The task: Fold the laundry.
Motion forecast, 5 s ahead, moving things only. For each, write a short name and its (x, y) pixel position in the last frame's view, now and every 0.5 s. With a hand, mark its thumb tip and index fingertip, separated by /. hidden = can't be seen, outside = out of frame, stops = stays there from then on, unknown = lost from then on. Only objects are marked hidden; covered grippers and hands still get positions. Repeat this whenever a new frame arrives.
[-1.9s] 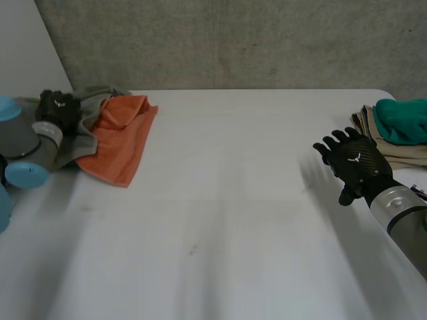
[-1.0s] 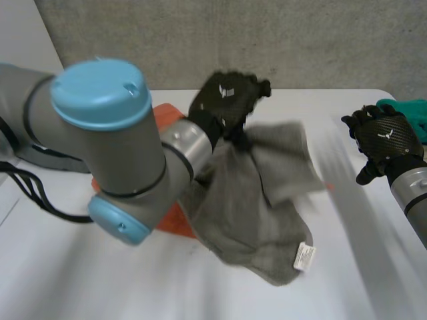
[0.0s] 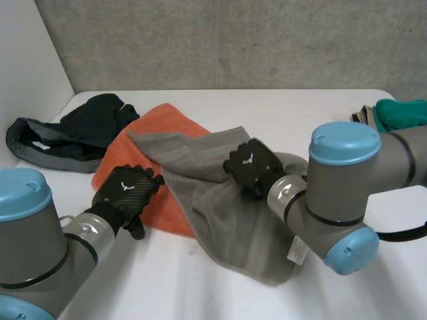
grey towel: (234, 200) (264, 173) (294, 165) (317, 162) (309, 170) (301, 165) (289, 173) (278, 180) (268, 187) (272, 183) (278, 168)
orange towel: (177, 175) (172, 162) (123, 145) (75, 133) (51, 137) stops
left robot hand: (139, 235)/(162, 180) (164, 235)/(183, 197) (78, 136)/(84, 108) (12, 59)/(6, 33) (79, 109)/(82, 61) (194, 199)/(217, 140) (182, 209)/(204, 153) (170, 220)/(191, 166) (161, 225)/(179, 179) (157, 194)/(169, 172) (140, 124)/(148, 101)
right robot hand: (246, 193)/(227, 168) (298, 135)/(287, 113) (343, 128)/(331, 108) (375, 128)/(363, 109) (349, 137)/(335, 119) (318, 127)/(301, 104) (333, 157)/(310, 125) (349, 186)/(319, 145) (358, 206)/(327, 164) (355, 175)/(339, 155) (391, 116)/(375, 97)

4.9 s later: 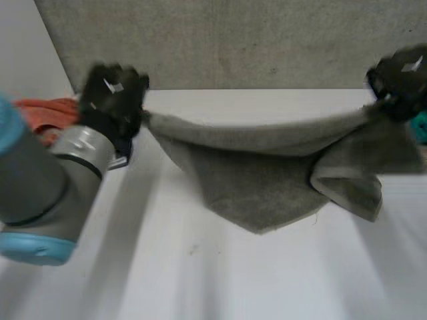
grey towel: (280, 165) (270, 180) (196, 85) (183, 105) (187, 126) (211, 153) (214, 190) (216, 190) (219, 189) (248, 193) (259, 76)
left robot hand: (139, 123)/(146, 100) (143, 127)/(153, 103) outside outside (106, 56)/(118, 24) (101, 95)/(112, 64) (137, 157)/(148, 133) (134, 154)/(144, 128) (128, 145)/(137, 121) (115, 155)/(125, 131) outside
right robot hand: (390, 113)/(375, 95) (395, 125)/(377, 108) outside outside (274, 129)/(250, 89) (316, 103)/(298, 82) (303, 187)/(289, 167) (317, 210)/(315, 180) (316, 191)/(315, 174) (361, 155)/(348, 138) (398, 34)/(389, 26)

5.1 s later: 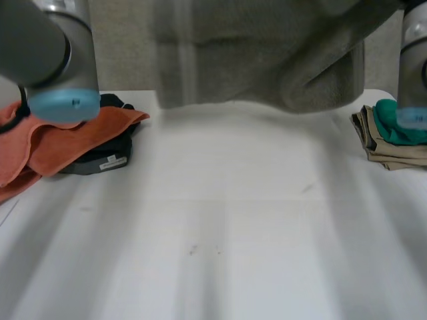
grey towel: (260, 47) (271, 121) (274, 133) (259, 155) (229, 177) (245, 71) (237, 124) (241, 146) (250, 147) (247, 32) (240, 158)
left robot hand: outside (153, 137)/(156, 93) (185, 174)/(185, 128) (163, 168)/(164, 147) (126, 142)/(134, 123) (105, 37)/(109, 24) (126, 145)/(133, 125) (128, 150)/(136, 127) (123, 113)/(131, 90) (107, 37)/(111, 13) (143, 200)/(153, 179)
right robot hand: (404, 5)/(398, 0) (332, 107)/(314, 79) (310, 67)/(287, 34) (331, 70)/(312, 42) (358, 131)/(341, 112) (391, 31)/(384, 25) (360, 134)/(347, 117) (366, 143)/(352, 122) (386, 113)/(374, 92) (406, 19)/(403, 1) (369, 186)/(357, 170)

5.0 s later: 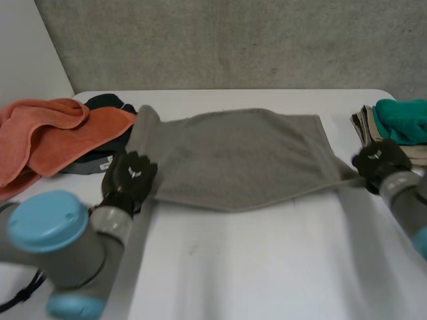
grey towel: (240, 158) (254, 186) (260, 202) (258, 199) (255, 196) (255, 128) (254, 65) (244, 166) (249, 181) (253, 197) (262, 209)
left robot hand: (143, 200)/(153, 179) (145, 208)/(156, 187) (139, 207)/(151, 186) (124, 193)/(136, 172) (109, 180)/(121, 159) (101, 116)/(109, 93) (102, 68)/(107, 45) (121, 193)/(132, 171) (126, 193)/(137, 159) (132, 192)/(143, 147) (136, 193)/(148, 137)
right robot hand: (369, 186)/(357, 170) (384, 195)/(370, 178) (397, 196)/(380, 179) (405, 186)/(388, 169) (414, 176)/(395, 159) (418, 108)/(406, 90) (416, 56)/(410, 37) (397, 193)/(377, 173) (399, 200)/(376, 169) (401, 206)/(376, 165) (402, 211)/(376, 161)

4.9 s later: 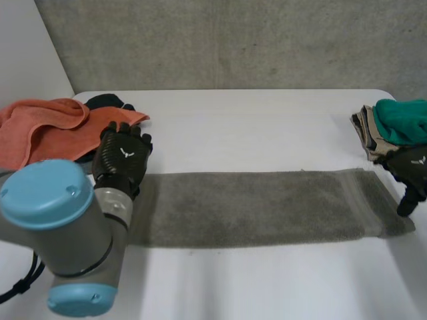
grey towel: (257, 209) (280, 210) (280, 217) (260, 219) (253, 221) (244, 222) (238, 222) (236, 223) (233, 223) (229, 222) (231, 207)
left robot hand: (136, 192)/(147, 138) (137, 198)/(149, 135) (129, 187)/(141, 119) (141, 188)/(156, 117) (170, 197)/(190, 125) (197, 202)/(215, 131) (231, 210)/(247, 142) (207, 226)/(220, 160) (205, 222)/(225, 155) (220, 204)/(250, 135) (221, 199)/(252, 129)
right robot hand: (402, 211)/(376, 161) outside (317, 163)/(294, 131) (266, 228)/(225, 169) (304, 221)/(278, 179) (291, 203)/(276, 160) (285, 205)/(276, 142) (274, 222)/(255, 162) (265, 248)/(239, 186) (257, 278)/(226, 212) (256, 238)/(236, 195)

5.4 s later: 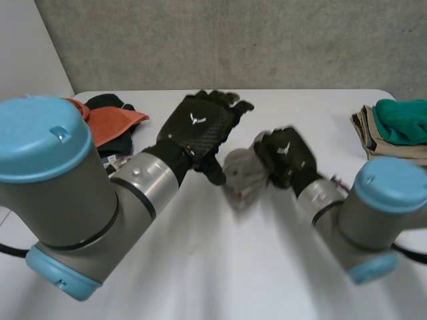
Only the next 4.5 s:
grey towel: (252, 170) (404, 43) (409, 112) stops
orange towel: (53, 139) (53, 139) (53, 139) (53, 139) (56, 139) (119, 155) (182, 170) (223, 223) (223, 227) (87, 103)
black shorts with grey waistband: (75, 137) (75, 137) (75, 137) (75, 137) (78, 137) (139, 157) (199, 177) (228, 203) stops
left robot hand: (220, 181)/(251, 107) (252, 147)/(292, 57) (271, 172)/(317, 83) (248, 158)/(289, 69) (122, 88)/(123, 14) (166, 97)/(170, 40) (210, 106)/(217, 66) (187, 143)/(209, 91) (216, 203)/(234, 170) (47, 52)/(45, 23)
right robot hand: (275, 181)/(258, 152) (426, 57)/(420, 37) outside outside (388, 103)/(376, 32) (372, 139)/(355, 72) (355, 176)/(333, 112) (342, 203)/(322, 141) (323, 226)/(300, 163) (321, 223)/(298, 161)

